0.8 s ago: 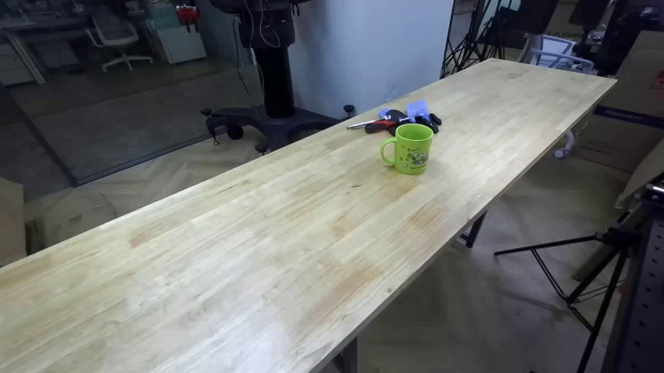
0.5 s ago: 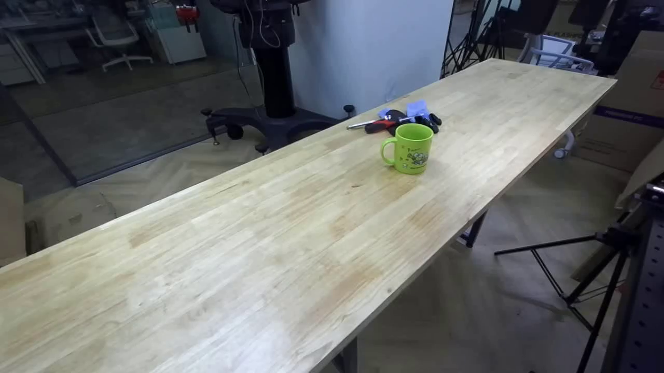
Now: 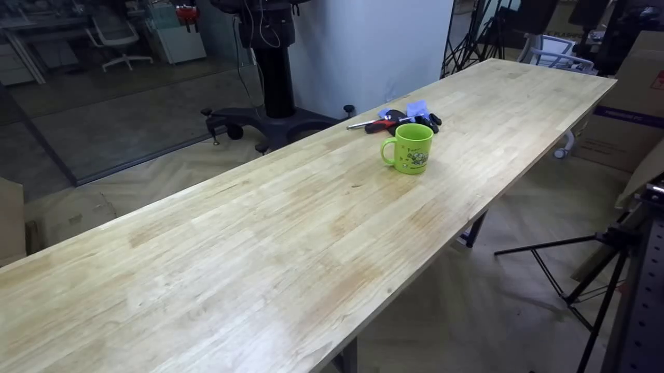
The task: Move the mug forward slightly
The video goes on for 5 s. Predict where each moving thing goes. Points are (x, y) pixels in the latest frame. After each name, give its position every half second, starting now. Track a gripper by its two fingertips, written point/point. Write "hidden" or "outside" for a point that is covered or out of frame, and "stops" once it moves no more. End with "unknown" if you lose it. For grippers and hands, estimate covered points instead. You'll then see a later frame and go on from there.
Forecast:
gripper: (580, 19)/(530, 25) (580, 19)/(530, 25) outside/(490, 7) (518, 31)/(482, 51) (484, 39)/(456, 60) (479, 42)/(450, 60) (434, 59)/(406, 73) (420, 90)/(394, 101) (416, 102)/(391, 113) (414, 106)/(388, 117) (418, 118)/(393, 130)

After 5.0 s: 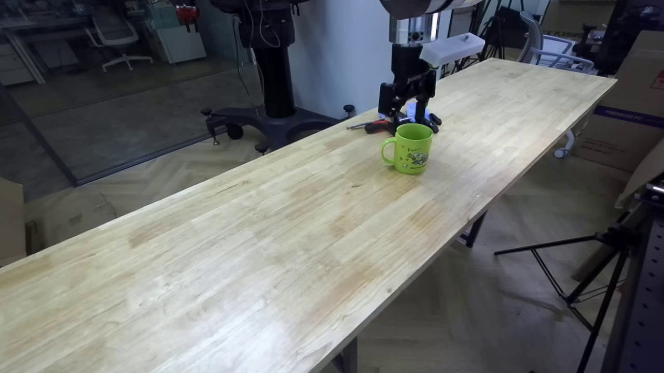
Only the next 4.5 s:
green mug: (411, 149) (411, 149) (414, 149) (415, 150) (400, 150) (377, 146) (368, 144) (363, 148) stops
gripper: (418, 118)/(393, 130) (422, 132)/(400, 144) (417, 144)/(408, 149) (412, 147)/(409, 148) (398, 149)/(396, 151) (369, 139)/(367, 140) (363, 138)/(361, 140) (358, 147)/(356, 149) (357, 144)/(354, 148) (361, 126)/(349, 139)

